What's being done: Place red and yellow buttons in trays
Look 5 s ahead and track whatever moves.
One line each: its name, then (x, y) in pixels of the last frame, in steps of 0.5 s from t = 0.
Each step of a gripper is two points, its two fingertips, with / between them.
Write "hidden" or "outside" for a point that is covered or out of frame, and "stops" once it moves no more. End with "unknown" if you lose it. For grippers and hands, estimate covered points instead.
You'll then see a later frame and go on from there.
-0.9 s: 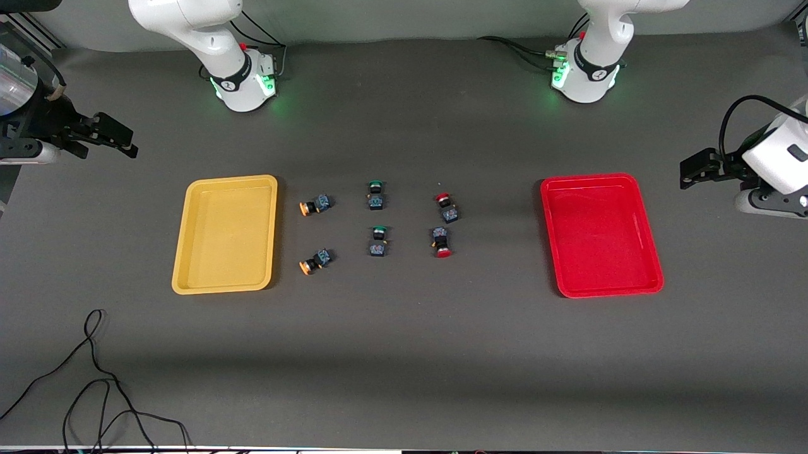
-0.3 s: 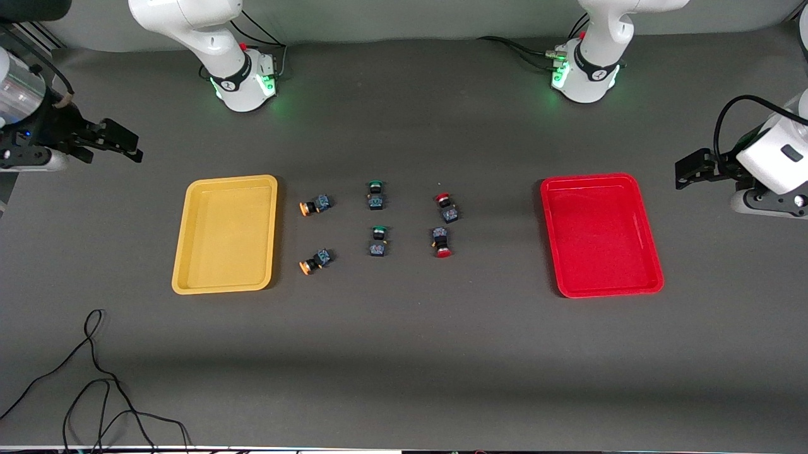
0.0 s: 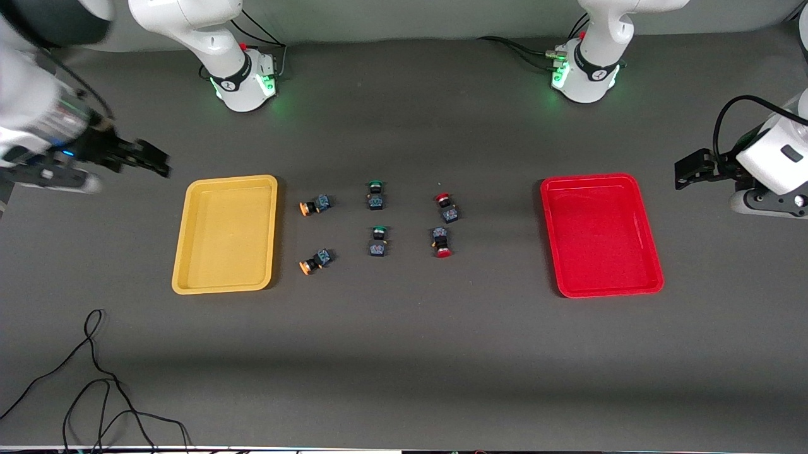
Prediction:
yellow button: (316, 204) (316, 204) (316, 204) (316, 204) (316, 204) (314, 206) (287, 209) (198, 218) (210, 211) (226, 212) hidden
red button: (447, 208) (447, 208) (447, 208) hidden hidden hidden hidden (534, 208) (600, 225) (579, 228) (578, 228)
robot's left gripper: (678, 185)/(734, 189) (584, 175)/(635, 177) (481, 172)/(526, 170) (434, 196)/(472, 194) (432, 211)/(464, 208) (438, 215)/(466, 211) (450, 223)/(465, 220) (523, 221)/(541, 220) (596, 231)/(613, 232) (571, 231)/(588, 234) (589, 220)/(628, 225)
robot's right gripper: (125, 169)/(169, 174) (235, 192)/(267, 209) (288, 202)/(309, 224) (303, 197)/(320, 221) (311, 192)/(326, 214) (318, 202)/(325, 213) (298, 199)/(307, 212) (200, 212)/(210, 223) (212, 205)/(221, 214) (212, 202)/(230, 221) (239, 216)/(258, 242)

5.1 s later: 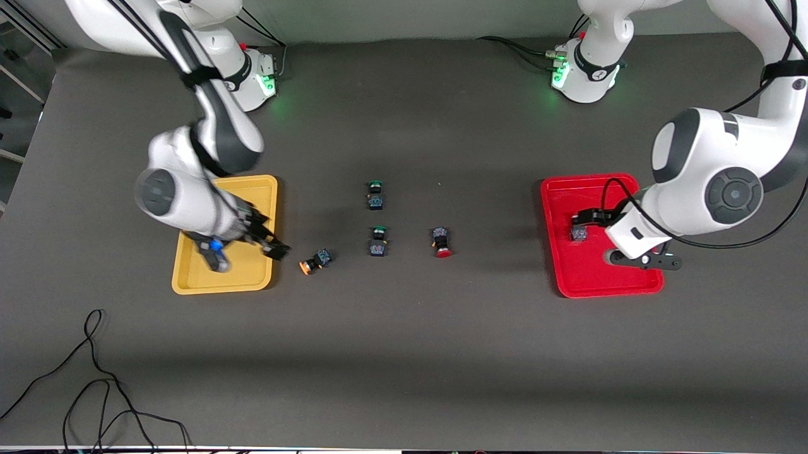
yellow button: (316, 261) (316, 261) (317, 264) (292, 259) (220, 251) (233, 250) stops
red button: (441, 242) (441, 242) (441, 242) hidden (443, 250) hidden (558, 245) (625, 243) (623, 243) stops
robot's left gripper: (585, 222)/(625, 225) (513, 234)/(553, 232) (435, 229)/(472, 227) (424, 246)/(456, 244) (431, 250)/(445, 249) (459, 253)/(474, 251) (547, 250)/(563, 248) (618, 251)/(633, 251) (613, 243)/(641, 245) (654, 224)/(698, 226) (687, 185)/(738, 187)
robot's right gripper: (266, 222)/(286, 249) (306, 245)/(322, 272) (319, 255)/(329, 270) (301, 252)/(308, 264) (216, 241)/(226, 252) (231, 238)/(244, 250) (210, 230)/(233, 251) (152, 207)/(183, 225) (123, 208)/(160, 216) (107, 198)/(146, 203) (77, 181)/(120, 185)

